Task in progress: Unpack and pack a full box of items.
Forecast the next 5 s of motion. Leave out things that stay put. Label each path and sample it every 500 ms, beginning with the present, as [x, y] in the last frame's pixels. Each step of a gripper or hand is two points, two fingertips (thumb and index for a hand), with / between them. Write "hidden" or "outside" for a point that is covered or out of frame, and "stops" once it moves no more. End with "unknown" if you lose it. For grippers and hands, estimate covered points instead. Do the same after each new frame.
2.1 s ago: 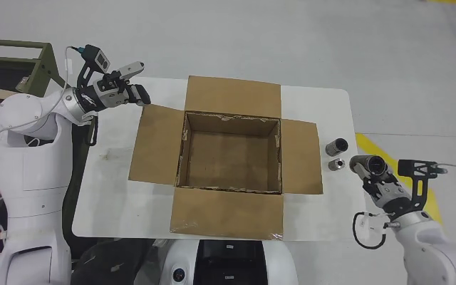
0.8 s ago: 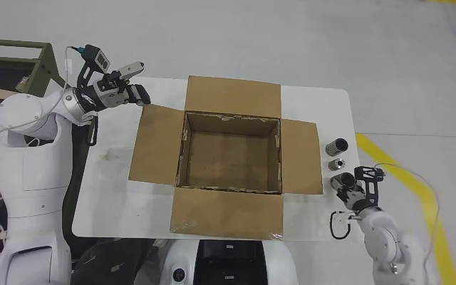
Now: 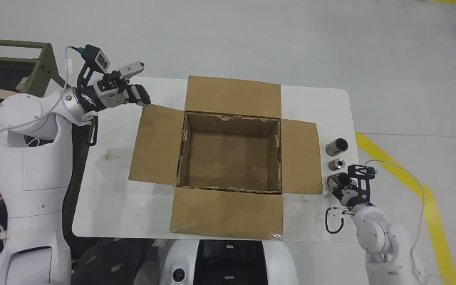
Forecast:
dark hollow metal sleeve: [340, 181] [340, 181] [340, 181] [340, 181] [340, 181] [340, 181] [344, 182] [353, 176] [343, 162] [317, 149] [280, 150]
robot's right gripper: [329, 180]/[343, 183] [330, 182]/[367, 188] [334, 185]/[375, 190] [327, 183]/[367, 187] [324, 180]/[362, 184] [333, 178]/[347, 180] [335, 178]/[350, 179] [345, 175]/[361, 177] [345, 157]/[363, 157] [301, 151]/[319, 145] [250, 157]/[266, 148]

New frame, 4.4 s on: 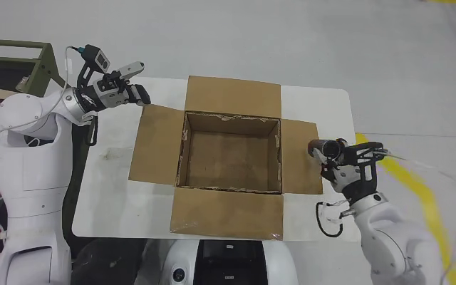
dark hollow metal sleeve: [324, 149] [287, 150] [251, 151] [230, 153] [220, 154] [210, 156] stops
robot's right gripper: [314, 149]/[332, 145] [258, 157]/[275, 147] [231, 158]/[246, 147] [220, 156]/[233, 145] [208, 153]/[220, 141] [201, 159]/[212, 147] [200, 159]/[211, 148] [200, 160]/[211, 149] [195, 164]/[216, 142] [198, 159]/[222, 133] [225, 158]/[253, 135]

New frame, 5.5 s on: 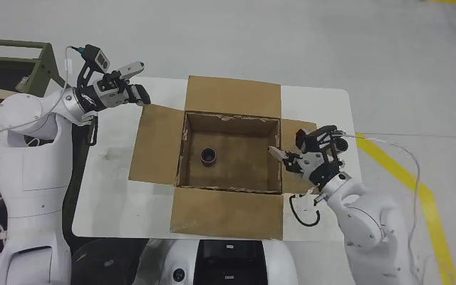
small silver bushing: [336, 165] hidden hidden [336, 165] [336, 165] [336, 165] [340, 164] [345, 162] [348, 159] [344, 147] [320, 146]
robot's right gripper: [266, 150]/[298, 134] [303, 140]/[333, 135] [336, 145]/[366, 147] [335, 156]/[366, 158] [325, 163]/[354, 164] [322, 162]/[349, 164] [327, 160]/[345, 162] [334, 159]/[343, 160] [348, 153]/[358, 154] [349, 142]/[361, 141] [304, 134]/[316, 130]

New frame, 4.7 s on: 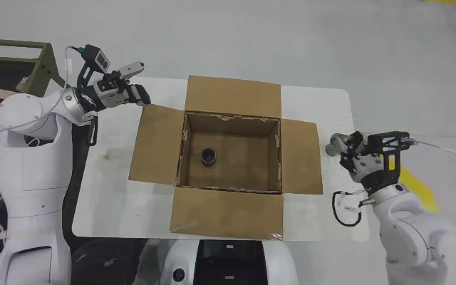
small silver bushing: [342, 142] [305, 148] [268, 154] [241, 157] [231, 159] stops
robot's right gripper: [336, 137]/[348, 135] [278, 139]/[289, 134] [242, 156]/[252, 149] [234, 155]/[243, 149] [222, 157]/[231, 152] [222, 154]/[231, 149] [217, 159]/[233, 148] [221, 152]/[238, 142] [231, 152]/[248, 142] [269, 138]/[289, 131] [311, 127]/[332, 124]

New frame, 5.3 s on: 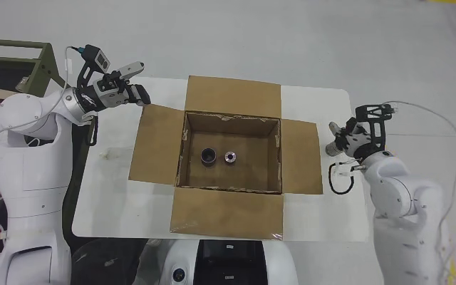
tall grey metal sleeve: [337, 147] [337, 147] [337, 147] [337, 147] [338, 146] [338, 146] [340, 144] [342, 142] [343, 135] [326, 131] [282, 138]
robot's right gripper: [327, 124]/[348, 122] [334, 130]/[354, 130] [328, 140]/[362, 145] [321, 142]/[357, 149] [322, 139]/[355, 145] [329, 139]/[346, 143] [331, 137]/[349, 140] [333, 136]/[351, 138] [339, 128]/[358, 131] [321, 120]/[343, 119] [268, 138]/[289, 129]

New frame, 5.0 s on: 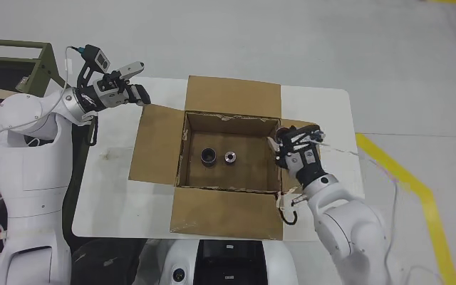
tall grey metal sleeve: [282, 138] [270, 142] [258, 147] [246, 151] stops
robot's right gripper: [268, 138]/[289, 129] [238, 156]/[257, 145] [230, 156]/[248, 145] [232, 152]/[249, 144] [236, 145]/[253, 138] [236, 146]/[252, 139] [237, 148]/[254, 141] [236, 151]/[255, 143] [230, 152]/[252, 143] [236, 158]/[259, 149] [280, 146]/[304, 144]

